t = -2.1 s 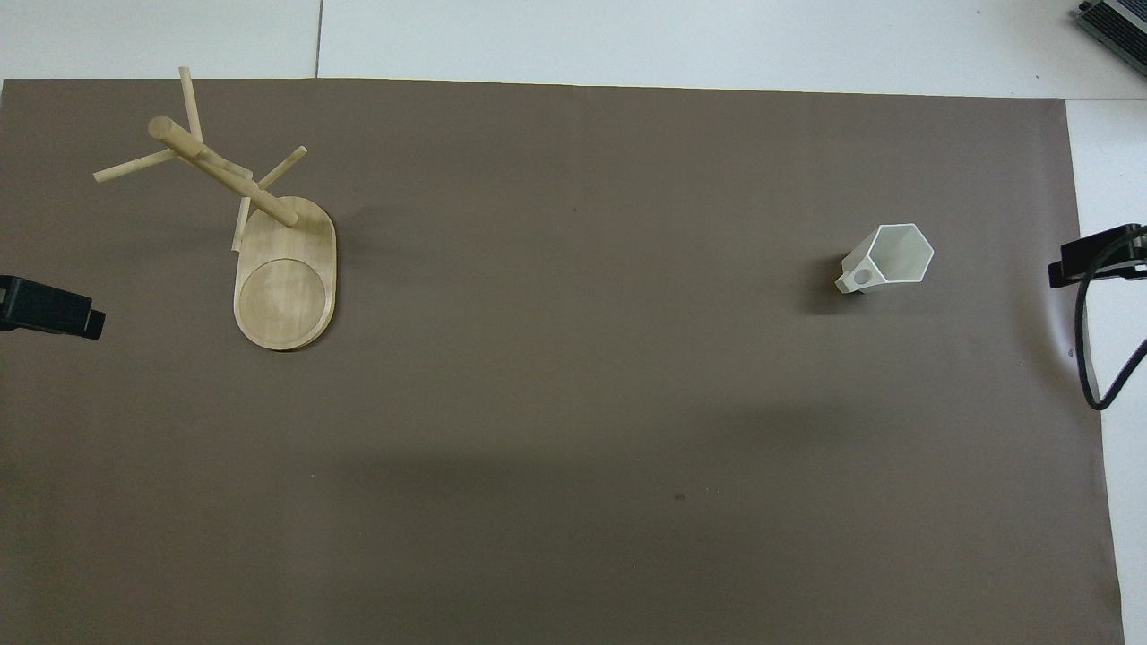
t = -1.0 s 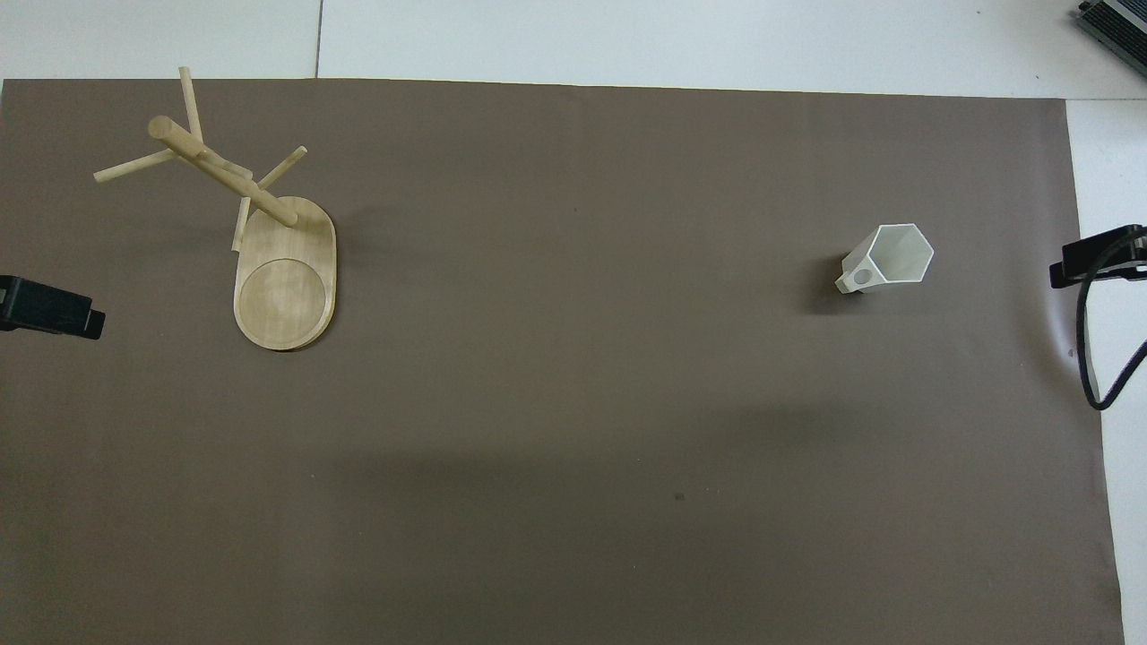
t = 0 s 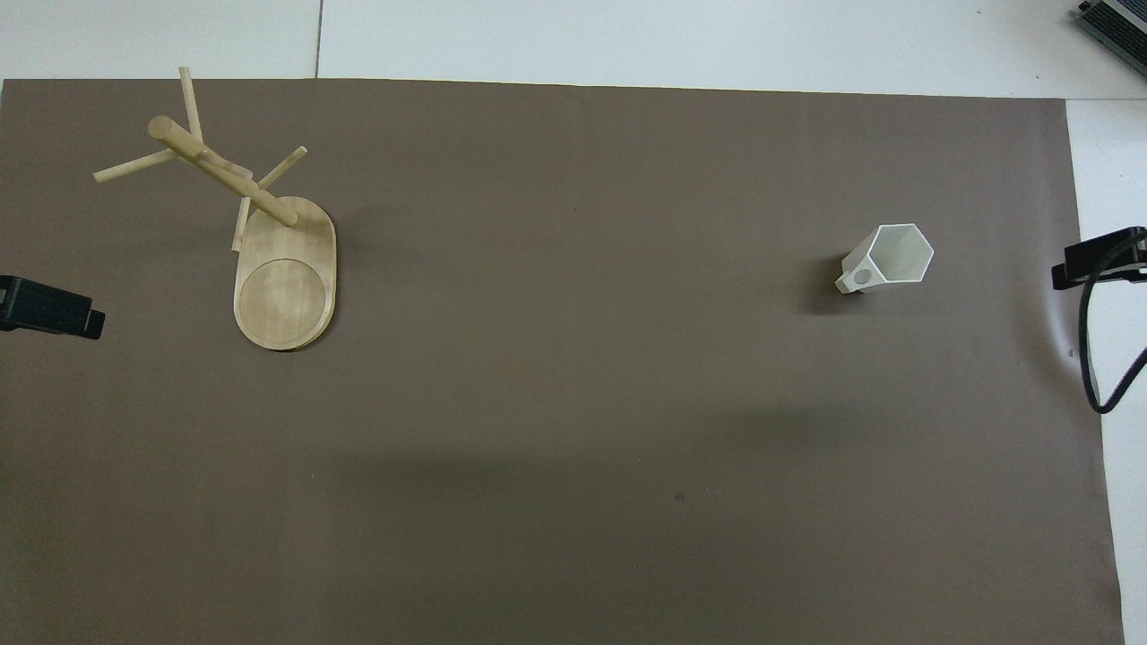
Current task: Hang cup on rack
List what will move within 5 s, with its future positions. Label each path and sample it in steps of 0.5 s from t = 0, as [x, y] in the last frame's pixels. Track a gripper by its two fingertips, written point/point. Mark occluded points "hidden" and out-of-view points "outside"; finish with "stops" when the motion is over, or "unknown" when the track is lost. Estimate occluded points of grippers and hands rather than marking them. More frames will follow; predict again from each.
robot's right gripper: outside/[1061, 278] outside/[1057, 258] [1103, 257]/[1013, 256] [1031, 247]/[951, 249] [976, 240]/[905, 245] [961, 249]/[894, 255] [949, 261]/[884, 265] [942, 261]/[887, 265] [925, 261]/[897, 262] [913, 257]/[907, 257] [913, 258]/[908, 258]

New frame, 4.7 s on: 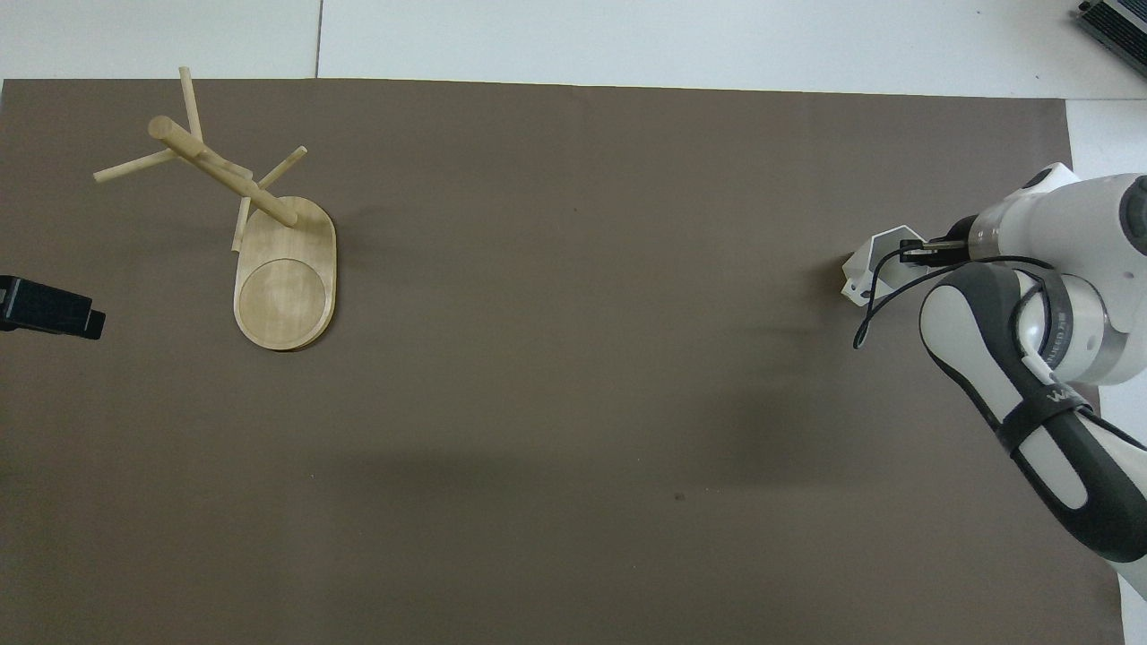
white faceted cup: [887, 265] [883, 260] [876, 256] [813, 252] [762, 250] [707, 251] [614, 248] [558, 243] [498, 235] [459, 230] [455, 231]
robot's left gripper: [84, 324]/outside [84, 324]/outside [81, 325]/outside [79, 322]/outside [92, 317]/outside [153, 314]/[50, 344] [265, 292]/[193, 364] [304, 243]/[285, 348] [363, 227]/[361, 324] [374, 194]/[379, 283] [413, 204]/[415, 295]
robot's right gripper: [913, 257]/[907, 257] [913, 255]/[908, 255] [884, 255]/[879, 253] [840, 253]/[835, 251] [783, 257]/[778, 254] [705, 264]/[701, 261] [633, 267]/[628, 262] [553, 265]/[549, 259] [504, 263]/[501, 256] [496, 265]/[492, 258] [496, 265]/[492, 258]

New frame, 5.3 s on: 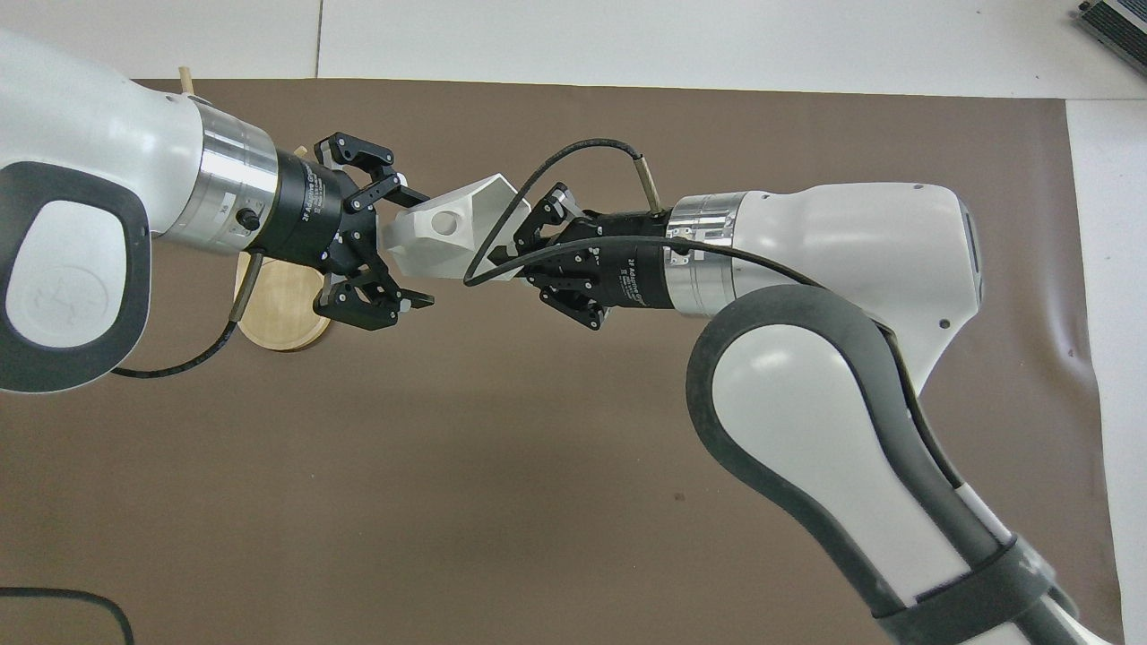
white faceted cup: [455, 231] [455, 231] [454, 229] [447, 219] [418, 201] [363, 175] [328, 172] [305, 171] [281, 170] [276, 168] [260, 171]
robot's left gripper: [417, 205]/[422, 296] [419, 206]/[425, 285] [421, 210]/[427, 277] [409, 203]/[418, 270] [373, 193]/[394, 252] [324, 191]/[358, 233] [284, 200]/[323, 226] [261, 202]/[303, 218] [254, 200]/[297, 214] [250, 199]/[294, 210] [236, 205]/[279, 212]
robot's right gripper: [496, 265]/[492, 258] [496, 265]/[492, 258] [496, 263]/[493, 257] [505, 279]/[486, 239] [520, 299]/[483, 218] [529, 292]/[490, 214] [583, 275]/[526, 225] [686, 272]/[617, 261] [826, 242]/[748, 248] [926, 228]/[848, 244] [1005, 254]/[922, 264]

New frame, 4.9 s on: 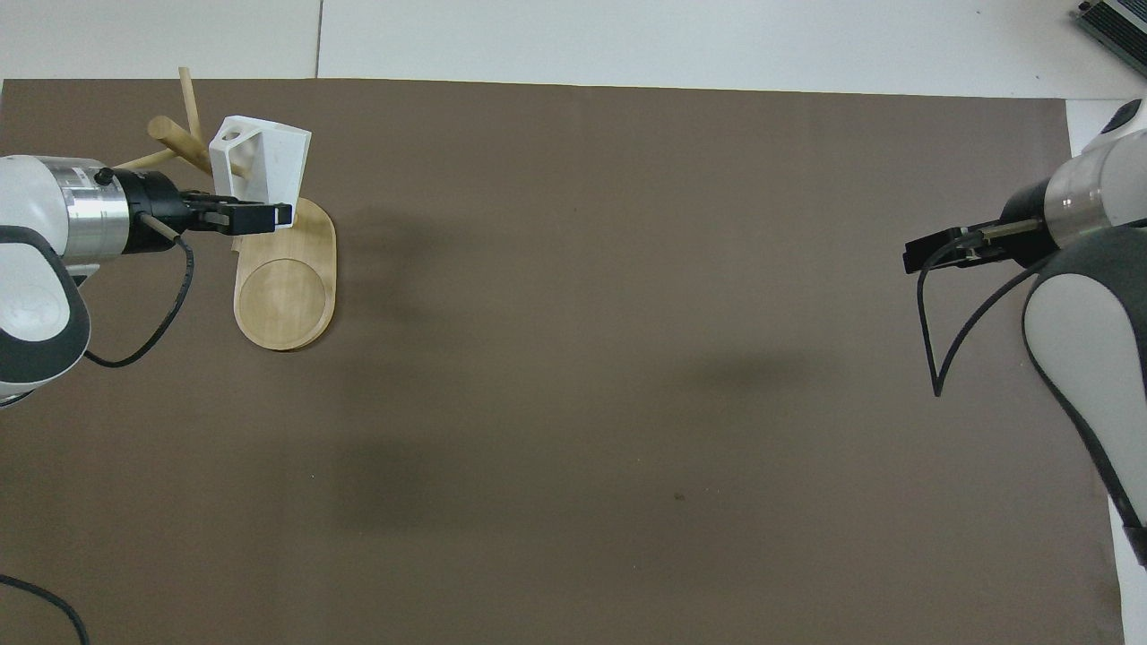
robot's left gripper: [237, 203]/[281, 211] [227, 204]/[271, 209] [225, 211]/[269, 214] [231, 216]/[274, 220] [229, 219]/[275, 223] [222, 230]/[279, 238] [187, 228]/[243, 262] [179, 251]/[218, 318] [191, 277]/[180, 362] [183, 278]/[139, 357] [211, 285]/[144, 346]
robot's right gripper: [991, 252]/[909, 262] [1047, 270]/[960, 277] [1073, 280]/[981, 281] [1094, 279]/[1000, 279] [1089, 278]/[996, 279] [1102, 280]/[1008, 279] [1117, 283]/[1023, 279] [1117, 283]/[1023, 279] [1117, 283]/[1023, 279] [1121, 270]/[1026, 266] [1120, 268]/[1025, 265]

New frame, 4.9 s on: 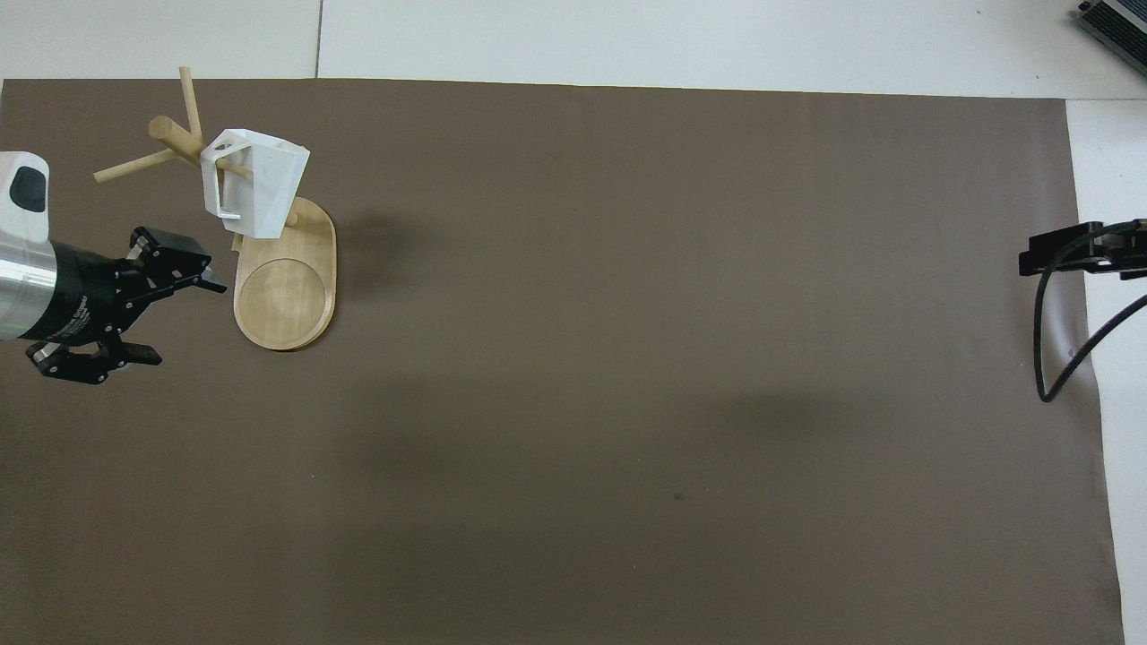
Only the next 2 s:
robot's left gripper: [211, 285]/[149, 351] [176, 281]/[87, 313] [125, 288]/[24, 288] [116, 288]/[11, 282] [103, 319]/outside

